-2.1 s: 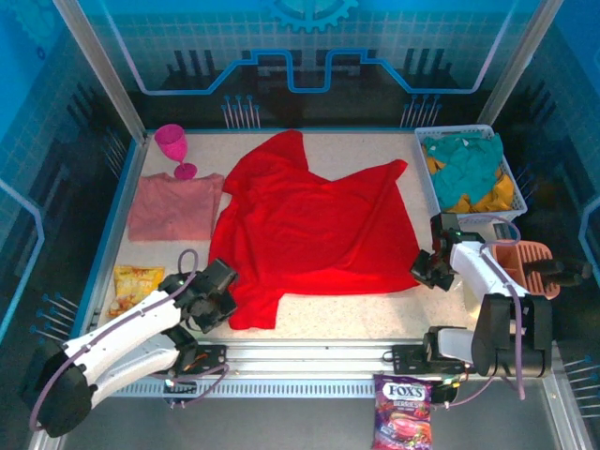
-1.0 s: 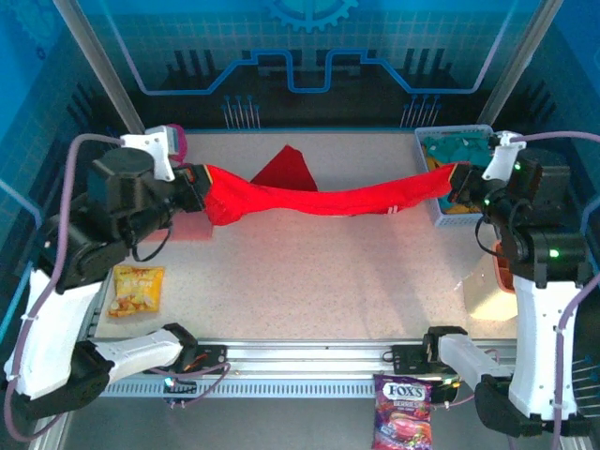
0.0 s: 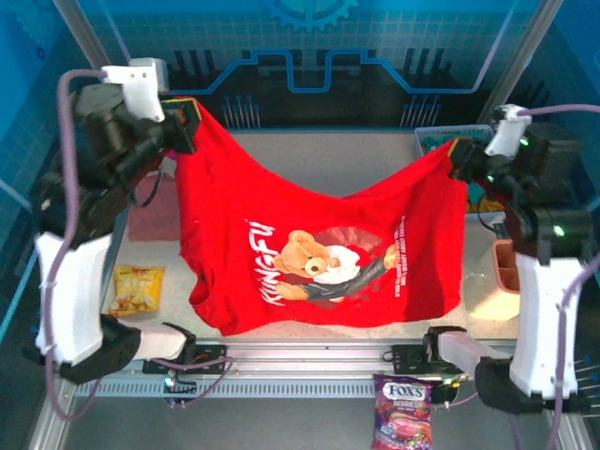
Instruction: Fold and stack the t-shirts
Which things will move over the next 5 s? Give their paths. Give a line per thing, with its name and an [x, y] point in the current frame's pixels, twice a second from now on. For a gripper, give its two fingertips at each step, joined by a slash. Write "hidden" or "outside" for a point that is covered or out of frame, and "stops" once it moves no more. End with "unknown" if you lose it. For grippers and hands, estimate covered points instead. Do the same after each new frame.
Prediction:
red t-shirt with bear print: [314, 244] [313, 228] [321, 207] [324, 216] stops
robot's left gripper: [192, 104]/[193, 104] [231, 117]/[231, 117] [235, 137]/[236, 136] [241, 173]/[241, 173] [239, 195]/[239, 195] [232, 202]/[233, 202] [224, 218]/[235, 210] [218, 237]/[237, 227] [235, 291]/[253, 281] [235, 290]/[242, 286] [227, 277]/[227, 277]
robot's right gripper: [456, 144]/[457, 144] [404, 154]/[404, 155] [399, 147]/[399, 148] [412, 161]/[413, 162] [411, 175]/[412, 175] [411, 184]/[412, 184] [408, 182]/[421, 188] [385, 193]/[414, 202] [379, 227]/[409, 235] [377, 230]/[406, 239] [379, 244]/[405, 253]

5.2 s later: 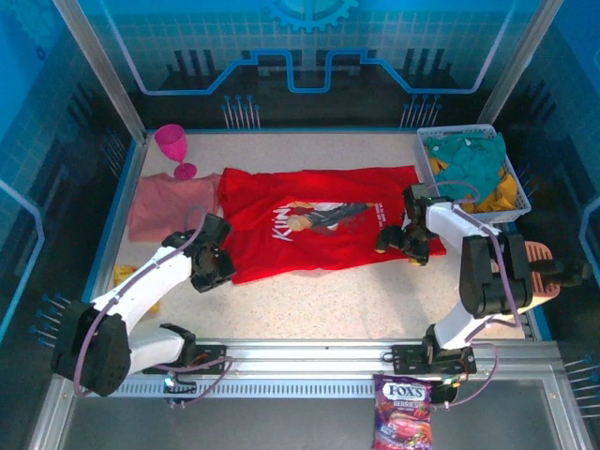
red t-shirt with bear print: [324, 220] [324, 220] [324, 220] [324, 220] [324, 220] [323, 222] [317, 230] stops
robot's left gripper: [222, 280]/[224, 279] [231, 288]/[244, 280] [230, 287]/[239, 282] [234, 278]/[241, 274] [240, 269]/[243, 268] [230, 275]/[230, 275] [213, 277]/[213, 277] [210, 266]/[229, 259] [262, 229]/[271, 229] [265, 212]/[273, 214] [262, 218]/[268, 220]
robot's right gripper: [382, 251]/[408, 261] [382, 237]/[409, 248] [381, 234]/[408, 244] [381, 234]/[407, 244] [380, 233]/[405, 243] [379, 234]/[406, 244] [392, 240]/[416, 250] [398, 248]/[421, 259] [392, 234]/[415, 244] [388, 232]/[410, 242] [387, 232]/[408, 242]

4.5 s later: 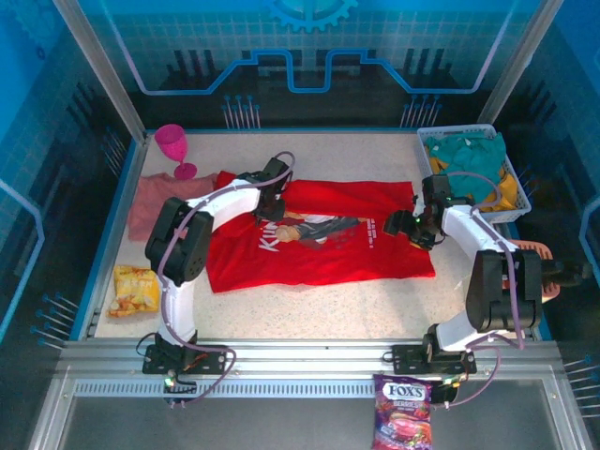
robot's left gripper: [265, 212]/[273, 215] [262, 217]/[268, 220] [257, 220]/[264, 222] [251, 215]/[259, 218] [245, 217]/[255, 221] [239, 202]/[246, 205] [236, 199]/[245, 203] [252, 221]/[258, 223] [254, 224]/[262, 227] [251, 222]/[259, 224] [251, 222]/[256, 223]

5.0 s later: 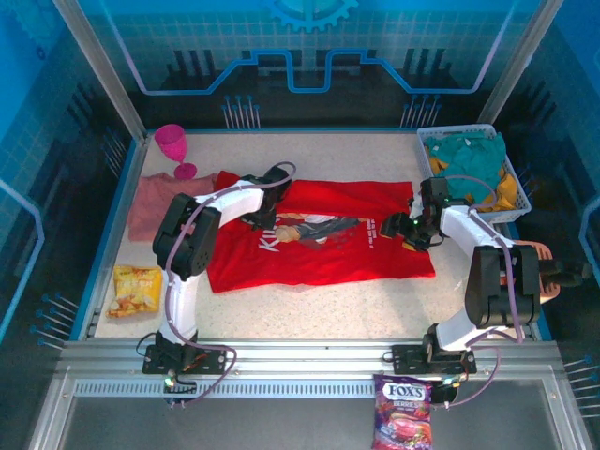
robot's left gripper: [251, 222]/[256, 223] [253, 222]/[254, 222] [258, 225]/[258, 225] [260, 227]/[261, 227] [271, 236]/[272, 236] [251, 232]/[270, 231] [222, 244]/[236, 239] [226, 237]/[235, 234] [226, 236]/[228, 235] [219, 231]/[219, 231] [210, 220]/[228, 216]
robot's right gripper: [383, 234]/[402, 244] [383, 235]/[402, 244] [384, 235]/[402, 244] [384, 235]/[402, 244] [384, 235]/[402, 244] [383, 234]/[401, 244] [380, 235]/[398, 245] [381, 236]/[399, 245] [381, 236]/[399, 246] [381, 236]/[399, 246] [382, 220]/[402, 230]

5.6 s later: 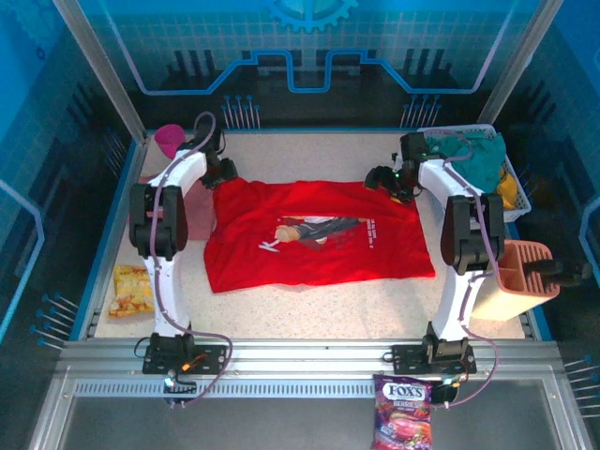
robot's left gripper: [217, 182]/[231, 177] [225, 173]/[233, 170] [229, 173]/[229, 173] [225, 178]/[233, 176] [226, 180]/[226, 180] [216, 186]/[216, 186] [214, 184]/[218, 183] [201, 187]/[218, 177] [207, 278]/[223, 266] [210, 305]/[225, 292] [216, 292]/[225, 284]
robot's right gripper: [368, 187]/[390, 197] [368, 189]/[389, 199] [376, 193]/[396, 203] [379, 193]/[398, 203] [388, 193]/[407, 204] [395, 191]/[413, 202] [387, 180]/[404, 189] [391, 205]/[419, 218] [408, 246]/[434, 259] [409, 268]/[431, 281] [413, 267]/[424, 274]

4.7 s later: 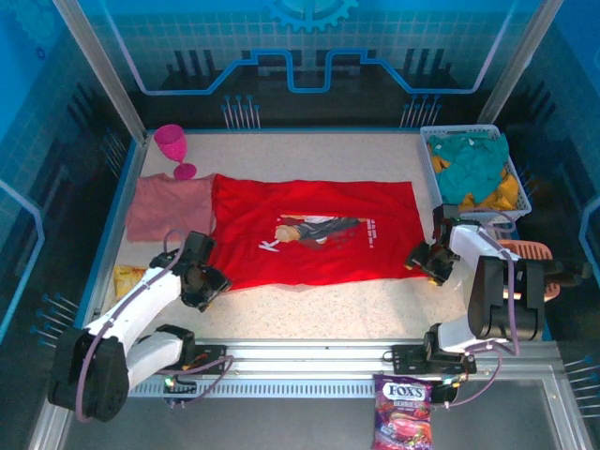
red t-shirt with bear print: [315, 233] [315, 233] [313, 225] [311, 216] stops
robot's left gripper: [212, 301]/[225, 289] [220, 284]/[222, 282] [222, 249]/[223, 249] [222, 229]/[222, 229] [226, 204]/[226, 204] [221, 203]/[235, 195] [245, 248]/[261, 243] [258, 242]/[265, 240] [270, 199]/[271, 199] [263, 204]/[273, 205] [265, 237]/[275, 237]
robot's right gripper: [411, 268]/[428, 279] [416, 269]/[420, 271] [416, 248]/[417, 248] [415, 229]/[415, 229] [413, 218]/[413, 219] [397, 203]/[420, 221] [391, 211]/[416, 228] [388, 218]/[413, 236] stops

